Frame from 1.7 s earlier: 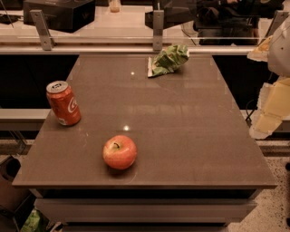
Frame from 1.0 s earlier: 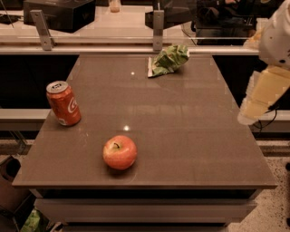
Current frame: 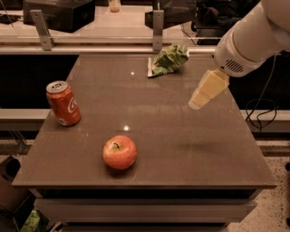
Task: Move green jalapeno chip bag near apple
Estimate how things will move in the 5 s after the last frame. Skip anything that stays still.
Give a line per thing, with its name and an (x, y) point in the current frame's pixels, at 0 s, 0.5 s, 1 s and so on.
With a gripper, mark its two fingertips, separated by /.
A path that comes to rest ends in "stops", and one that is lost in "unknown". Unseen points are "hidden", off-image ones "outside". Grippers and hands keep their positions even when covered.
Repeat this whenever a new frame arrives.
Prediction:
robot gripper: (193, 106)/(214, 55) (186, 96)/(208, 51) (179, 87)/(202, 47) (171, 79)/(193, 45) (162, 79)/(184, 47) (155, 81)/(176, 50) (154, 78)/(173, 49) (155, 73)/(172, 47) (155, 69)/(170, 48) (159, 65)/(164, 54) (160, 64)/(164, 56)

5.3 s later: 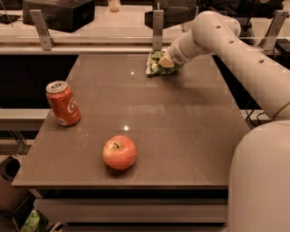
green jalapeno chip bag: (164, 63) (165, 62) (170, 58) (178, 55) (188, 52) (198, 51) (207, 53) (215, 56) (217, 62) (214, 72) (207, 87)
robot gripper: (160, 63)/(163, 57) (161, 60)/(163, 56) (166, 54)/(168, 51) (174, 50)/(176, 47) (184, 47)/(186, 43) (193, 46)/(195, 43) (202, 47)/(204, 43) (208, 49)/(210, 45) (210, 56)/(213, 52) (208, 66)/(210, 62) (200, 80)/(203, 76)

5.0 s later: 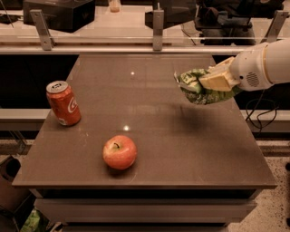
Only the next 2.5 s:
green jalapeno chip bag: (207, 87) (202, 97) (197, 107) (194, 113) (193, 114) (191, 123)
robot gripper: (200, 80)/(203, 76) (196, 90)/(199, 86) (191, 101)/(194, 96) (188, 108)/(191, 102) (186, 108)/(190, 102) (178, 127)/(203, 86)

